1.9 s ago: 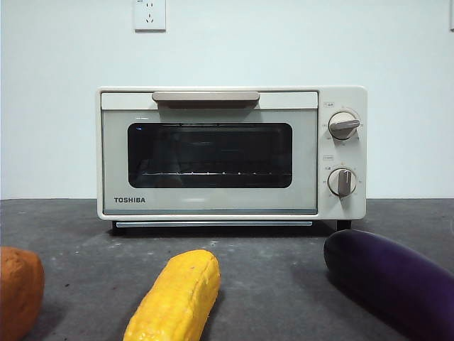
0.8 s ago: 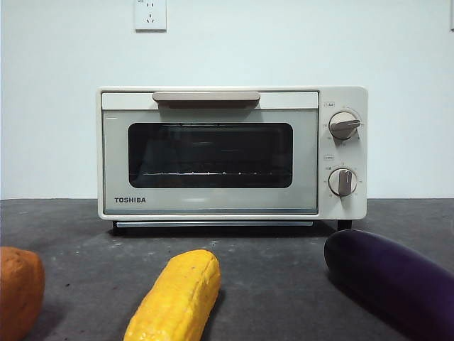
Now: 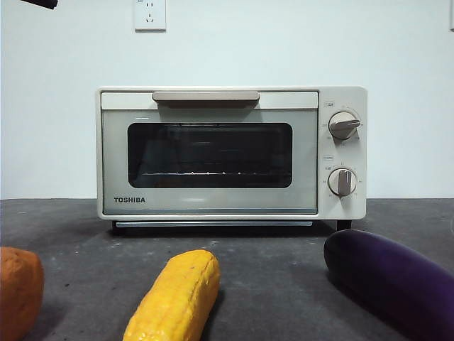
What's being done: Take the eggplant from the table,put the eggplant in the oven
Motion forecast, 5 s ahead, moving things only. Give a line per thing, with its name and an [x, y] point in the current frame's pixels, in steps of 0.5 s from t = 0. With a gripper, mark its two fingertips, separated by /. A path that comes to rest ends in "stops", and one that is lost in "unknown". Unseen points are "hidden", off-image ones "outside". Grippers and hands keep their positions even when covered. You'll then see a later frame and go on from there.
purple eggplant: [399, 281] [399, 281] [399, 277] [396, 176] [417, 53] [445, 5] [431, 8] [372, 28] [220, 99] [206, 144] [196, 156]
oven door with glass window: [210, 152] [210, 152] [210, 152] [210, 152] [210, 152] [210, 153] [207, 156] [203, 228] [203, 226] stops
left gripper: [53, 9]/[57, 4] [57, 7]/[60, 3] [58, 8]/[62, 3] [97, 18]/[101, 14] [159, 53]/[163, 49] [198, 88]/[203, 85] [182, 90]/[188, 87] [150, 41]/[156, 38] outside outside outside
right gripper: outside outside [417, 282]/[453, 258] [391, 181]/[437, 166] outside outside outside [340, 9]/[401, 25] [196, 89]/[240, 126] [196, 135]/[216, 162] [186, 147]/[203, 174]

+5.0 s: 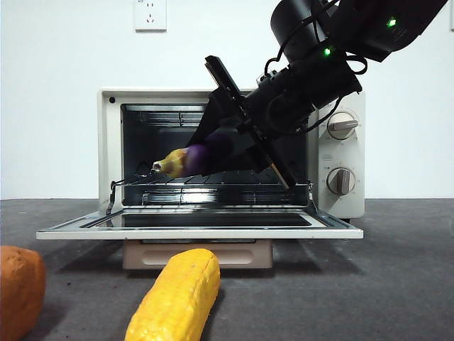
purple eggplant: [196, 156] [193, 166] [194, 168] [194, 168] [194, 168] [194, 168] [194, 168] [196, 161] [206, 147] [214, 143] [214, 143]
oven door with glass window: [203, 224] [203, 224] [203, 225] [203, 225] [203, 225] [203, 225] [203, 225] [204, 206] [209, 163] [211, 153] [211, 153]
left gripper: outside outside outside [20, 142]/[26, 138] [27, 203]/[34, 198] [42, 258]/[48, 254] [58, 255]/[64, 250] [70, 225]/[74, 219] [91, 158]/[94, 155] [109, 84]/[112, 79] [92, 41]/[97, 36]
right gripper: [186, 148]/[203, 175] [184, 147]/[207, 178] [214, 114]/[240, 146] outside outside outside outside outside outside outside outside

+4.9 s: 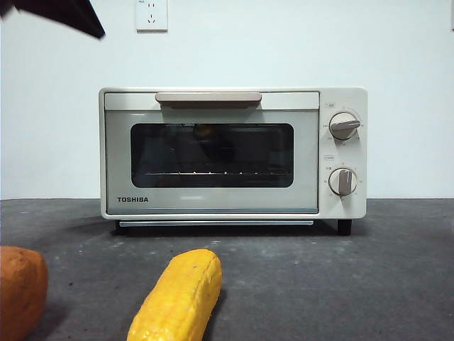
left gripper: [100, 38]/[104, 33] [62, 51]/[67, 45] [38, 15]/[42, 8] [39, 19]/[43, 12] outside outside outside outside outside outside outside

